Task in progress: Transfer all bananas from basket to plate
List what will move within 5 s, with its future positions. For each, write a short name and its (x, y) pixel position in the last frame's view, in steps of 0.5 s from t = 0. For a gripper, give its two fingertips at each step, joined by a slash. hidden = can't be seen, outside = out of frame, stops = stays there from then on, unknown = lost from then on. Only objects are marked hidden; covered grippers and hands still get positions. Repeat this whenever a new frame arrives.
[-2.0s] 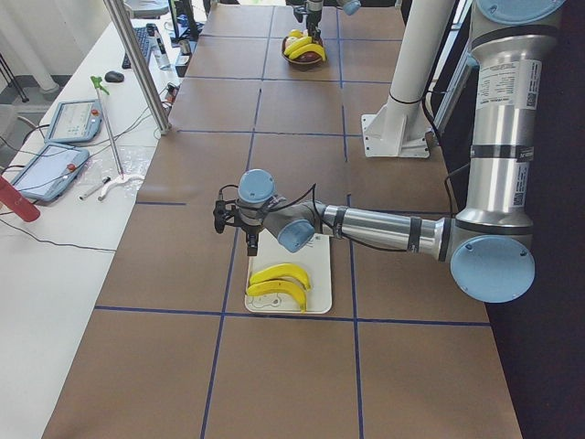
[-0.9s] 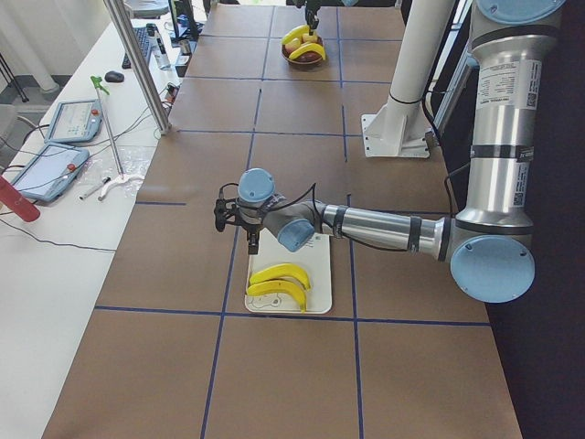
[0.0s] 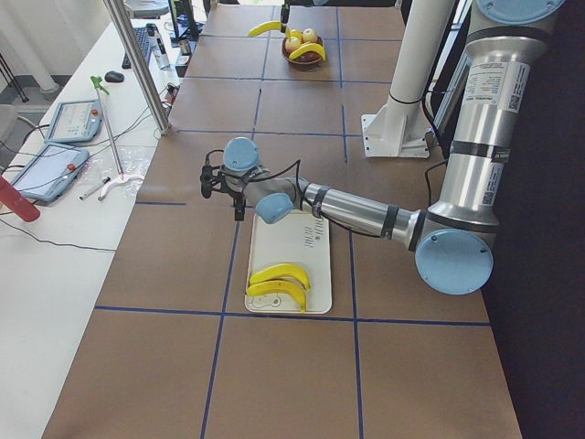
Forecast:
yellow banana: (269, 27) (272, 43) (276, 58) (278, 65) (276, 70) (276, 72) (278, 71) (278, 71) (276, 77) (265, 100) (255, 124)
robot's left gripper: (240, 216)/(240, 190) (241, 164)/(241, 139) (251, 123)/(247, 99) (259, 97)/(251, 74) (268, 85)/(258, 63) (271, 82)/(261, 60) (272, 81)/(263, 62) (270, 78)/(265, 69) (270, 77)/(266, 68) (268, 81)/(264, 72) (255, 114)/(251, 106)
robot's right gripper: (284, 34)/(283, 33) (282, 49)/(282, 49) (288, 67)/(287, 67) (289, 75)/(288, 76) (290, 77)/(289, 78) (291, 77)/(290, 78) (292, 77)/(291, 78) (292, 77)/(291, 78) (291, 75)/(290, 77) (291, 72)/(289, 75) (286, 71)/(286, 73)

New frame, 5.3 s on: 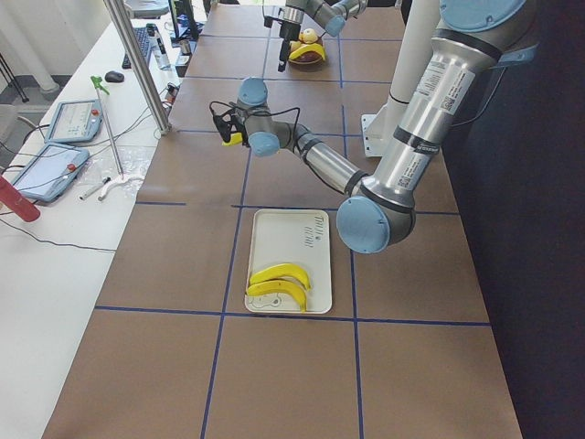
yellow banana: (249, 139) (259, 185) (269, 231) (273, 248) (275, 253) (276, 257) stops
robot's left gripper: (245, 145)/(240, 136) (252, 201)/(246, 193) (267, 244)/(261, 236) (267, 263)/(261, 254) (267, 264)/(259, 248) (264, 240)/(254, 217) (263, 207)/(256, 183) (259, 196)/(254, 172) stops
robot's right gripper: (281, 73)/(282, 71) (275, 70)/(277, 65) (273, 68)/(276, 63) (273, 68)/(276, 63) (273, 68)/(276, 62) (274, 64)/(277, 57) (290, 56)/(290, 46) (306, 48)/(305, 39) (310, 49)/(310, 42) stops

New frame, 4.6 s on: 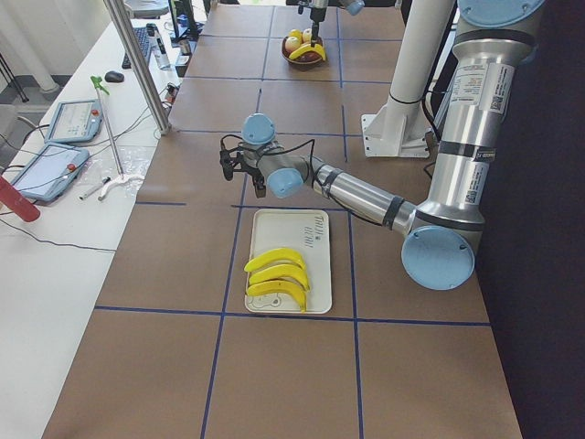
yellow banana: (308, 50) (308, 50) (307, 49) (304, 45) (301, 41) (283, 53) (275, 69) (276, 83) (277, 90) hidden hidden
robot's left gripper: (259, 194)/(254, 170) (258, 193)/(254, 169) (259, 193)/(254, 169) (259, 193)/(254, 169) (256, 185)/(252, 161) (256, 158)/(252, 134) (267, 126)/(265, 103) (269, 106)/(263, 84) (270, 98)/(261, 77) (273, 101)/(264, 81) (276, 100)/(268, 84)
robot's right gripper: (313, 49)/(313, 42) (312, 53)/(312, 46) (313, 55)/(313, 52) (313, 49)/(313, 47) (302, 46)/(302, 45) (284, 55)/(284, 55) (278, 74)/(279, 75) (282, 87)/(282, 89) (288, 92)/(288, 93) stops

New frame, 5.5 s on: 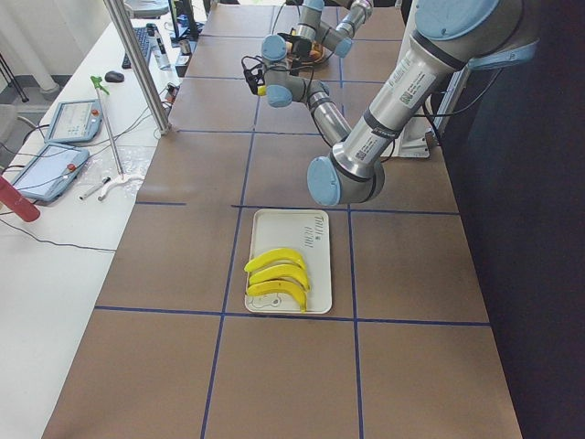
yellow banana: (279, 89) (277, 93) (274, 97) (272, 106) (271, 150) (271, 193) (273, 214) (276, 229) (279, 241) (279, 241) hidden
robot's left gripper: (276, 99)/(270, 86) (275, 95)/(272, 88) (274, 96)/(271, 89) (259, 119)/(255, 112) (246, 160)/(241, 153) (264, 218)/(259, 212) (271, 237)/(266, 231) (267, 247)/(261, 239) (259, 251)/(247, 231) (243, 261)/(241, 235) (235, 292)/(244, 263)
robot's right gripper: (289, 91)/(289, 92) (289, 91)/(289, 93) (287, 85)/(288, 89) (278, 80)/(280, 82) (270, 78)/(274, 73) (265, 63)/(268, 57) (265, 61)/(267, 55) (265, 61)/(267, 55) (264, 60)/(267, 54) (263, 46)/(265, 39) (272, 23)/(269, 15)

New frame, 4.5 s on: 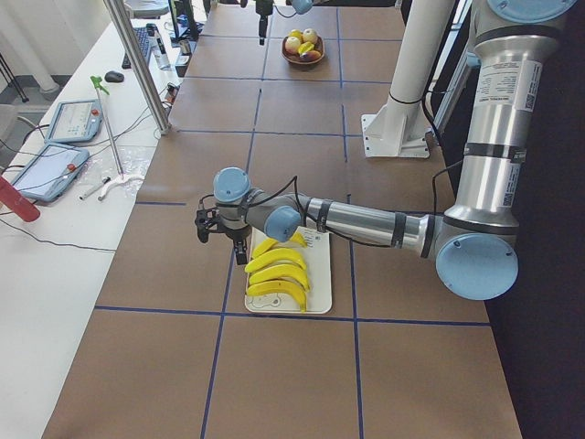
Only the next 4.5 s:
robot's left gripper: (244, 259)/(241, 233) (235, 291)/(244, 261) (243, 308)/(253, 277) (250, 315)/(257, 283) (246, 313)/(255, 281) (256, 317)/(264, 286) (260, 321)/(268, 289) stops
robot's right gripper: (263, 48)/(265, 41) (271, 25)/(268, 17) (290, 6)/outside (306, 4)/outside stops

